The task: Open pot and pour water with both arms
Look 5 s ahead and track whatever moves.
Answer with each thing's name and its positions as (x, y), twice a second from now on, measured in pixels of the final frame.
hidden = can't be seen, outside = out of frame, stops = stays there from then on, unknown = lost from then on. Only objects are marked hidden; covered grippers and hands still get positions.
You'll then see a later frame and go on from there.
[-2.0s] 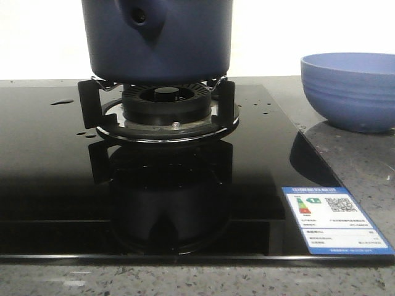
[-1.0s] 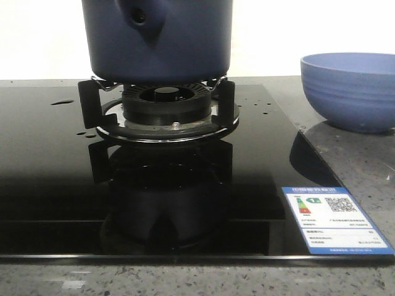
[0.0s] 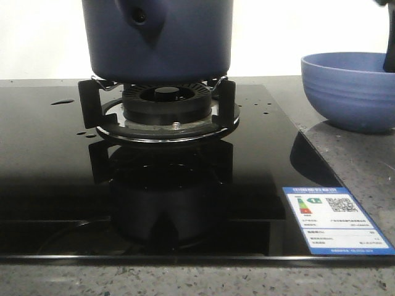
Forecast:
light blue ribbed bowl: (362, 92) (360, 91) (353, 56) (337, 19) hidden hidden hidden hidden hidden hidden hidden

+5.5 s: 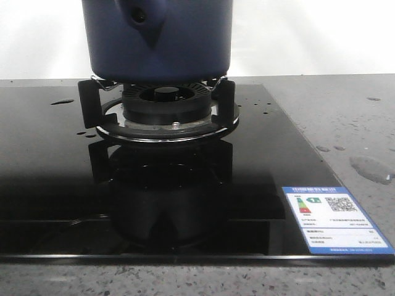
light blue ribbed bowl: hidden hidden (375, 65) (373, 83) (372, 94) stops

